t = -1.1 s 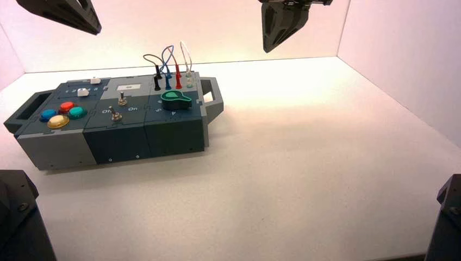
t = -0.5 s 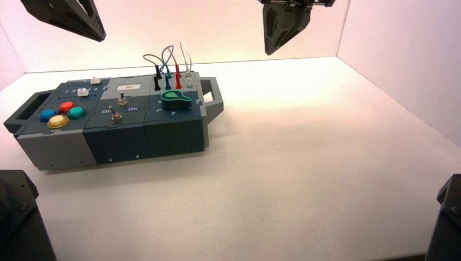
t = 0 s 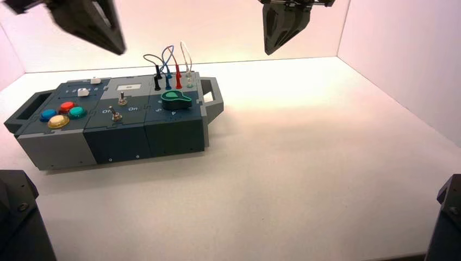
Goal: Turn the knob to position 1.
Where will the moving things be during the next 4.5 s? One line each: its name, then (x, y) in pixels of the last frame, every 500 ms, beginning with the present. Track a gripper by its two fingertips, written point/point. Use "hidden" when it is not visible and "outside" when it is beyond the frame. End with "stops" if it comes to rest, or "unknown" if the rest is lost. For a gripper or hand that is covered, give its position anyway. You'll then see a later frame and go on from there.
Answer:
left gripper: (120, 54)/(125, 50) (144, 67)/(149, 64) (164, 87)/(168, 84) (183, 106)/(186, 105) (188, 103)/(191, 102) (190, 96)/(193, 94) (187, 94)/(191, 92) (185, 93)/(188, 92) (184, 92)/(186, 91) (182, 91)/(185, 89)
right gripper: (266, 53)/(269, 55) (261, 47)/(264, 48) (260, 38)/(262, 40) (258, 30)/(260, 32) (259, 24)/(262, 25) (262, 29)/(265, 31) stops

